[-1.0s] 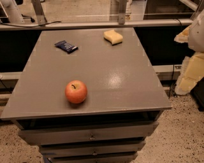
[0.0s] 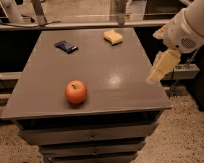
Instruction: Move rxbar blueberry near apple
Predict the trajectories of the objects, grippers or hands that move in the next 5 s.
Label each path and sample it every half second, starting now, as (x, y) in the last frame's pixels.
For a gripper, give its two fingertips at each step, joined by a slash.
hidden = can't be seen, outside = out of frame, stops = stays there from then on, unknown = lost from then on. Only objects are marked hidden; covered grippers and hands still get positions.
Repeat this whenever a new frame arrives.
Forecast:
white robot gripper with yellow fingers: (149, 81)/(154, 35) (124, 75)/(134, 34) (99, 69)/(115, 33) (81, 64)/(100, 32) (76, 62)/(97, 31) (69, 60)/(91, 30) (61, 56)/(81, 28) (57, 56)/(76, 29) (57, 57)/(76, 32) (58, 57)/(75, 34) (58, 56)/(74, 37)

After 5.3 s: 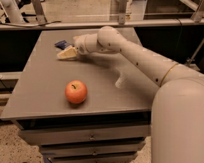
dark blue rxbar blueberry bar: (66, 47) (66, 47) (64, 48) (68, 45) (76, 43) (84, 67) (87, 77) stops
white robot gripper with yellow fingers: (58, 56)/(74, 38) (61, 51)/(69, 42) (62, 50)/(68, 43) (67, 46)/(72, 40) (75, 44)/(79, 38) (89, 55)/(89, 52) (99, 72)/(98, 70) (105, 83)/(104, 80) (112, 86)/(111, 83) (125, 75)/(124, 72) (140, 61)/(139, 58)

